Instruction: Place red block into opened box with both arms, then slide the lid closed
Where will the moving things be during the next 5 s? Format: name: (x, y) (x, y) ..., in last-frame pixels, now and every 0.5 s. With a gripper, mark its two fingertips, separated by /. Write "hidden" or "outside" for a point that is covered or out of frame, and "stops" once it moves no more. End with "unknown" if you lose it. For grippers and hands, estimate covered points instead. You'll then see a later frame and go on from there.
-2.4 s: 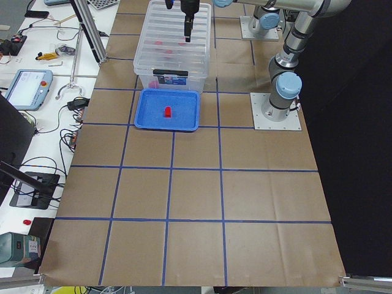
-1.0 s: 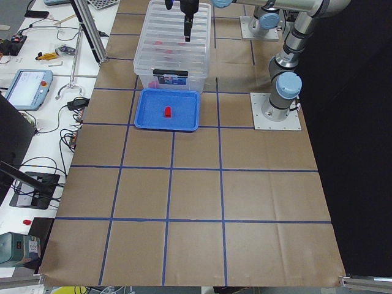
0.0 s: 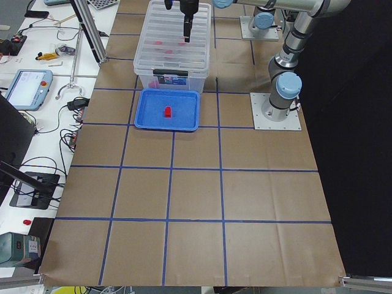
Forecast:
clear ribbed plastic lid: (175, 35) (175, 34) (175, 34) (175, 30) (176, 24) (177, 19) (177, 15) (178, 13) stops
robot's left gripper: (187, 43)/(189, 31) (187, 43)/(189, 31) (187, 43)/(189, 31) (187, 43)/(190, 31) (188, 45)/(193, 34) (187, 47)/(197, 36) (179, 47)/(194, 40) (168, 68)/(185, 62) (158, 89)/(175, 84) (154, 99)/(171, 96) (158, 107)/(174, 106)
robot's right gripper: outside (187, 6)/outside (188, 7)/outside (188, 5)/outside (189, 1)/outside outside outside outside outside outside outside

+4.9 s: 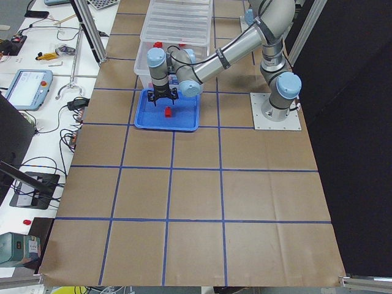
red block: (168, 112) (168, 112) (167, 111) (166, 109) (166, 102) (168, 84) (171, 66) hidden hidden hidden hidden
robot's left gripper: (157, 106)/(173, 104) (161, 111)/(176, 109) (163, 112)/(174, 111) (165, 116)/(171, 115) (164, 102)/(170, 102) (167, 71)/(173, 71) (170, 57)/(176, 57) (170, 66)/(176, 66) (172, 74)/(178, 74) (173, 79)/(178, 78) (172, 81)/(178, 80)

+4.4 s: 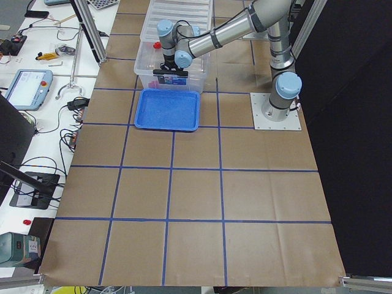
robot's left gripper: (173, 77)/(178, 77) (172, 81)/(178, 80) (171, 81)/(177, 80) (165, 76)/(179, 74) (166, 61)/(181, 59) (171, 43)/(187, 41) (175, 39)/(190, 32) (176, 37)/(184, 26) (180, 40)/(183, 28) stops

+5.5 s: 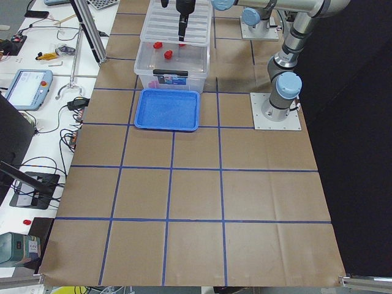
clear ribbed plastic lid: (178, 10) (178, 13) (177, 15) (177, 19) (176, 22) (176, 26) (175, 30) (175, 33) stops
robot's right gripper: outside outside outside outside outside outside (191, 2)/outside (190, 4)/outside outside outside outside

